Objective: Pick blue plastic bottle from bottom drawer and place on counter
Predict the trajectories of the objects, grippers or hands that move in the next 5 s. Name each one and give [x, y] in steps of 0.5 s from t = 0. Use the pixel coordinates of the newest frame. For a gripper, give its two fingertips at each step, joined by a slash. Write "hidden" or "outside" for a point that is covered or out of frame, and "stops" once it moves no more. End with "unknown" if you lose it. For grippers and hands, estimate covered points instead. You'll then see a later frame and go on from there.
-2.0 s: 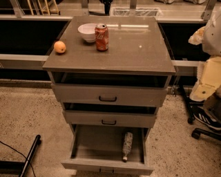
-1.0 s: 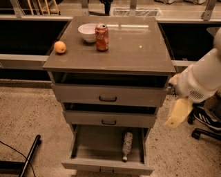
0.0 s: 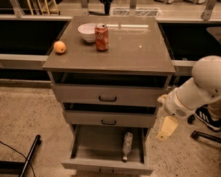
robot gripper with yellow fingers: [157, 139]/[158, 100] [155, 144]/[162, 109] [152, 144]/[162, 113] [146, 141]/[156, 115] [138, 141]/[148, 120] [131, 143]/[142, 123] [131, 145]/[140, 126] [126, 145]/[136, 129] [125, 149]/[134, 135] [122, 149]/[132, 135] [120, 150]/[130, 135]

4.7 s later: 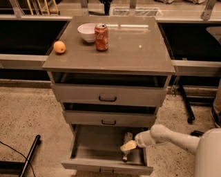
plastic bottle with patterned label: [127, 146] [127, 146] [127, 146] [127, 146] [127, 145] [127, 145] [126, 146] [125, 147] [123, 149] [124, 150] [125, 150]
robot gripper with yellow fingers: [121, 149]/[131, 135] [119, 150]/[130, 136] [117, 151]/[128, 136] [116, 152]/[127, 136] [116, 152]/[127, 137] [115, 151]/[126, 137] [115, 151]/[126, 138] [116, 151]/[126, 140] [118, 150]/[125, 142] stops

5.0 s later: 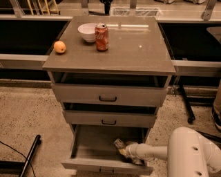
plastic bottle with patterned label: [125, 150] [125, 150] [125, 149] [125, 149] [125, 149] [125, 149] [125, 149] [126, 149] [128, 147] [130, 143] [130, 141]
robot gripper with yellow fingers: [119, 151]/[126, 143] [116, 154]/[131, 141] [115, 156]/[133, 140] [117, 156]/[131, 140] [118, 156]/[130, 141] [120, 154]/[128, 142] [120, 153]/[127, 143] [122, 153]/[128, 143] [124, 151]/[131, 141] [126, 148]/[132, 137] [126, 147]/[131, 135]

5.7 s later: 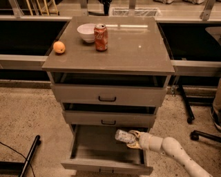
plastic bottle with patterned label: [130, 139] [130, 139] [130, 139] [133, 138] [136, 137] [136, 134] [126, 118] [117, 98] [114, 80] [119, 61] [123, 53]
robot gripper with yellow fingers: [127, 145]/[129, 132] [128, 146]/[129, 132] [128, 146]/[128, 131] [133, 146]/[130, 130] [137, 145]/[132, 129] [138, 141]/[131, 124] [129, 125]/[121, 108] [122, 106]/[112, 88] [118, 88]/[109, 70] [120, 71]/[114, 51] [122, 63]/[118, 43]

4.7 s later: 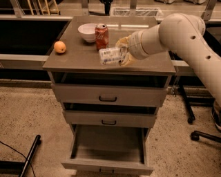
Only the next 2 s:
plastic bottle with patterned label: [121, 55] [124, 54] [128, 57] stops
robot gripper with yellow fingers: [121, 65]/[116, 44] [123, 64]/[120, 44] [124, 66]/[123, 46] [124, 66]/[123, 44] [124, 66]/[123, 42]

